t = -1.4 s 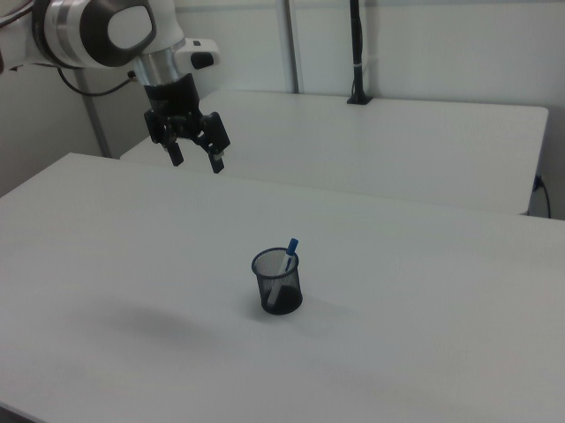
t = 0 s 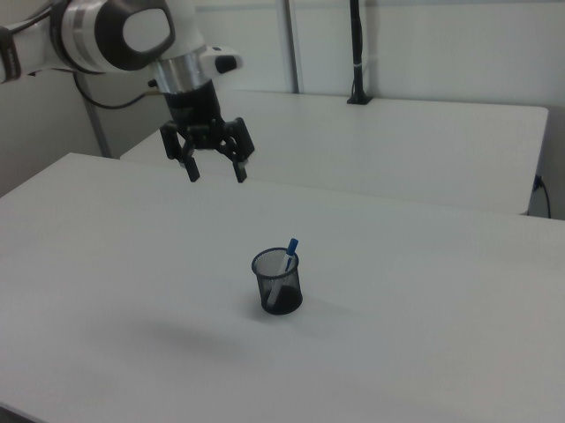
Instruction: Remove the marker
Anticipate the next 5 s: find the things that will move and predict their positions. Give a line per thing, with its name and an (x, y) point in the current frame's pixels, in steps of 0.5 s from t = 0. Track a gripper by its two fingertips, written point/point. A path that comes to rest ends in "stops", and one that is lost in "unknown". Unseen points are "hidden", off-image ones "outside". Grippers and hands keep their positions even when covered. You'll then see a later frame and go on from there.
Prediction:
white marker with blue cap: (282, 272) (282, 272) (282, 272) (281, 269) (278, 259) (276, 250) (243, 231) (193, 233) (164, 256) (167, 267) (169, 278)
gripper: (242, 179)/(199, 179) (291, 210)/(246, 210) (314, 235)/(277, 229) (308, 247)/(284, 238) (298, 251)/(286, 246) (297, 236)/(291, 234) (262, 200)/(256, 198) (208, 195)/(201, 193) (176, 238)/(169, 236) (179, 249)/(173, 247) (191, 256)/(183, 254)

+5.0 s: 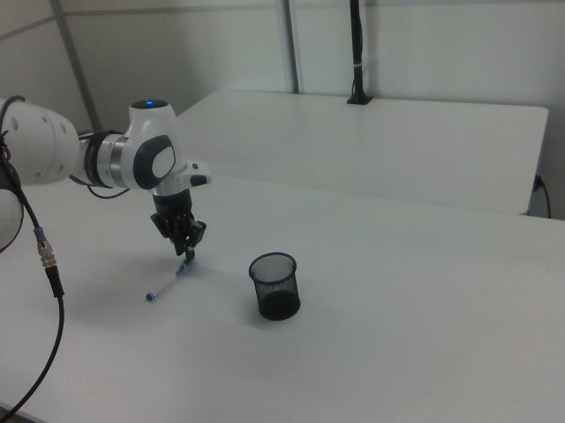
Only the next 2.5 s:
white marker with blue cap: (169, 278) (193, 286) (213, 293) (230, 299) stops
gripper: (191, 257)/(183, 254) (200, 242)/(171, 233) (192, 192)/(162, 184) (202, 170)/(173, 159) (206, 171)/(174, 163) (207, 171)/(174, 164)

